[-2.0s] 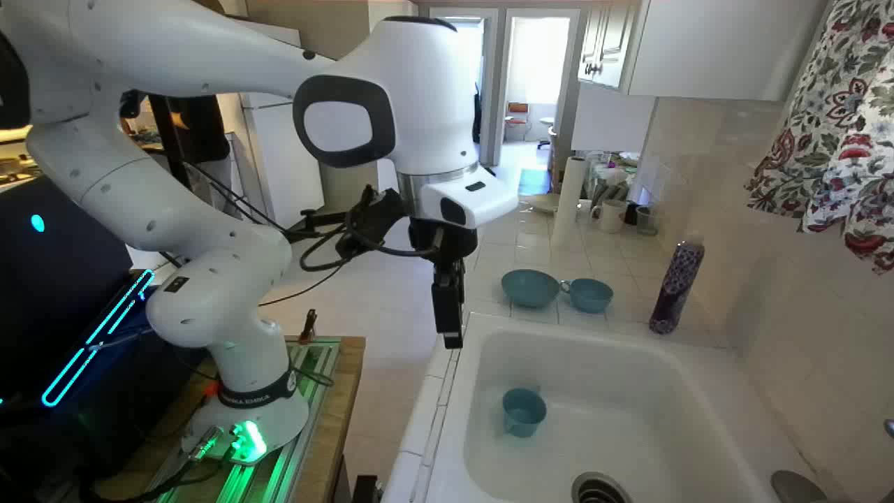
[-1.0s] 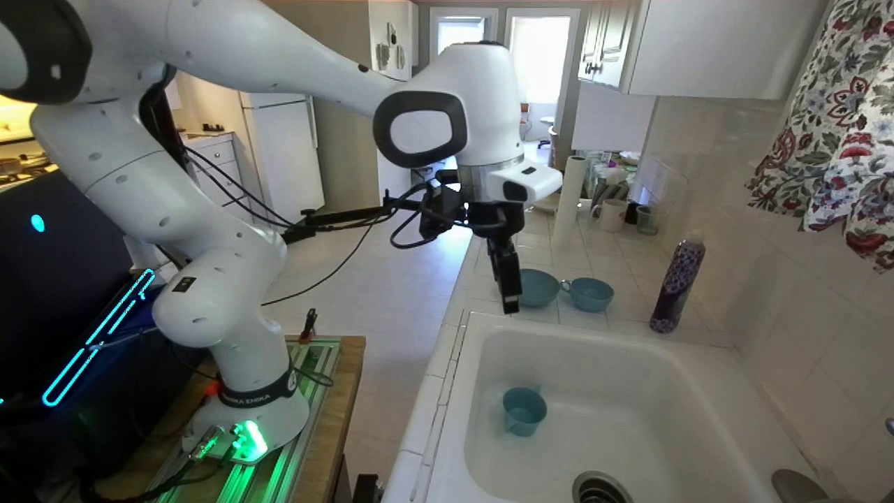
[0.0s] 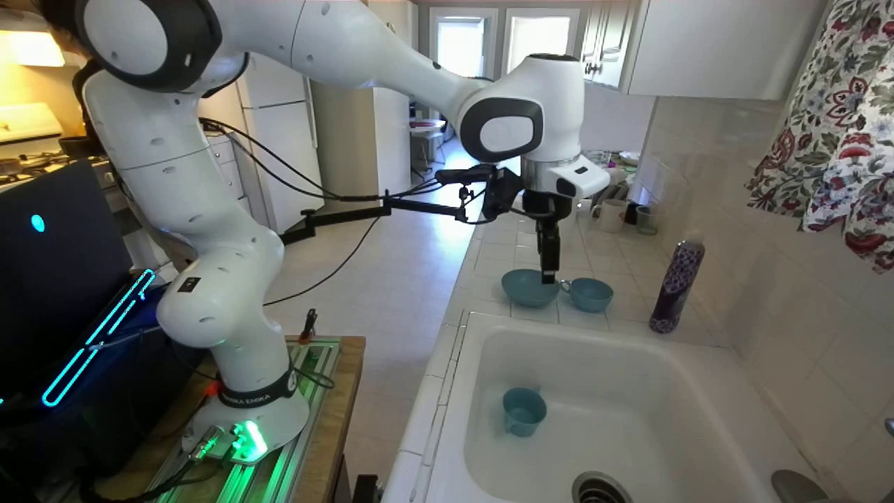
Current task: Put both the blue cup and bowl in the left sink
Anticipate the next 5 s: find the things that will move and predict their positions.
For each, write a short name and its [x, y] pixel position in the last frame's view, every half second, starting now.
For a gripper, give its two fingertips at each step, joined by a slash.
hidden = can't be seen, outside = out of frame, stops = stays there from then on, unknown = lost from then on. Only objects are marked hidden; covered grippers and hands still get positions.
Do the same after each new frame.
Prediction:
wide blue cup with handle: [590, 295] [590, 295] [590, 295] [590, 295] [590, 295] [590, 295] [590, 294] [591, 286] [607, 285] [601, 321] [594, 355]
gripper: [549, 283]/[545, 256] [540, 300]/[541, 273] [557, 298]/[562, 272] [576, 301]/[582, 275] [583, 304]/[589, 281] [582, 304]/[587, 288] [584, 302]/[586, 298] [586, 298]/[587, 296] [603, 297]/[603, 295] [586, 335]/[587, 333] [569, 378]/[571, 377]

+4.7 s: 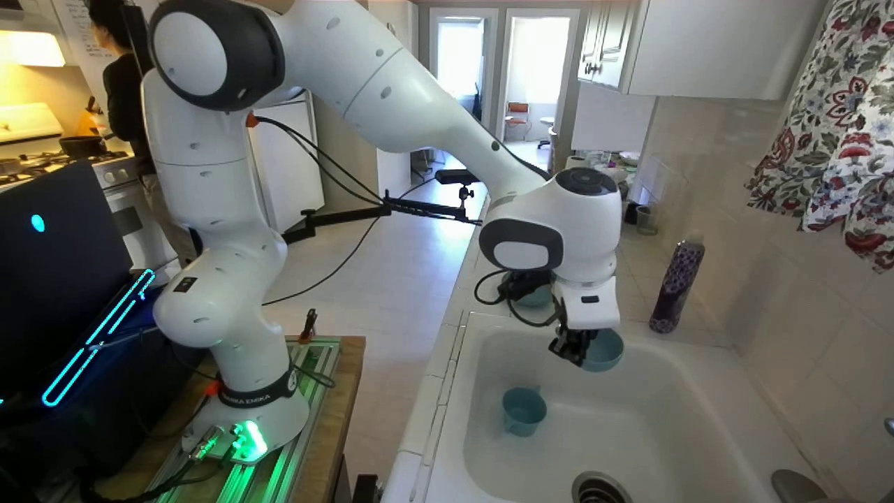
wide blue cup with handle: [595, 348] [594, 361] [594, 376] [608, 409] [609, 424] [609, 439] [610, 453] stops
gripper: [577, 363]/[579, 361] [569, 378]/[571, 376] [572, 390]/[574, 389] [586, 420]/[588, 419] [582, 431]/[584, 430] [584, 445]/[586, 444] [584, 455]/[586, 454] [580, 456]/[599, 452] [581, 424]/[622, 412] [574, 375]/[609, 350] [553, 340]/[573, 306]

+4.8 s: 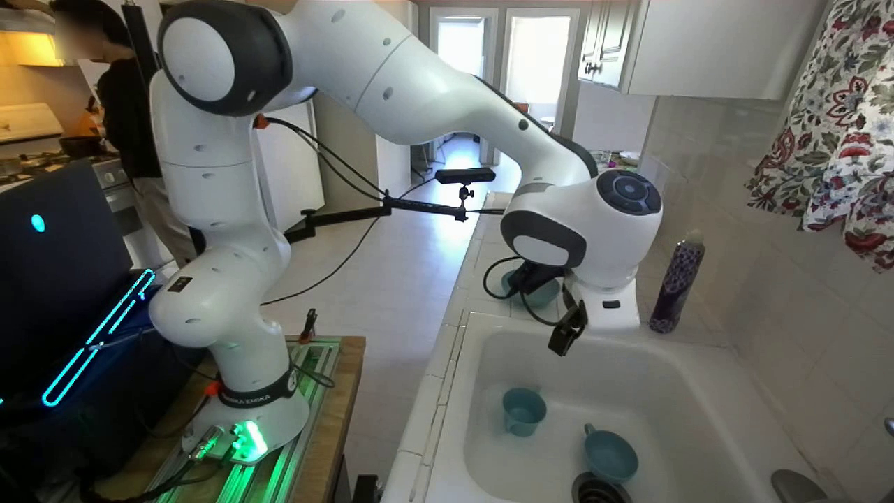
blue bowl: [531, 288] [531, 288] [531, 288] [531, 288] [531, 288] [531, 288] [530, 285] [540, 283] [570, 293] [598, 322] [612, 347]
gripper: [561, 352]/[587, 320] [546, 325]/[559, 291] [546, 327]/[560, 292] [524, 302]/[527, 270] [523, 306]/[522, 275] [526, 313]/[524, 287] [526, 305]/[525, 295] [531, 296]/[531, 294] [565, 308]/[566, 306] [579, 358]/[580, 356] [575, 359]/[577, 356]

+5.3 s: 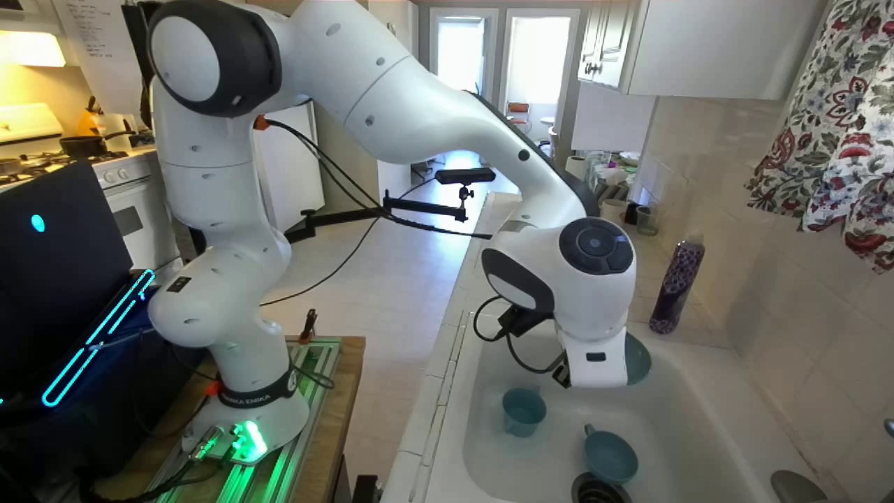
blue bowl: [616, 358] [621, 439] [603, 468] [585, 481] [577, 486] [564, 489] [560, 488] stops
gripper: [581, 377]/[583, 375] [580, 452]/[583, 450] [559, 469]/[562, 468] [544, 478]/[547, 478] [536, 483]/[539, 483] [526, 485]/[529, 485] [523, 485]/[526, 485] [510, 473]/[537, 471] [499, 453]/[546, 445] [514, 423]/[555, 400] [521, 395]/[548, 363]

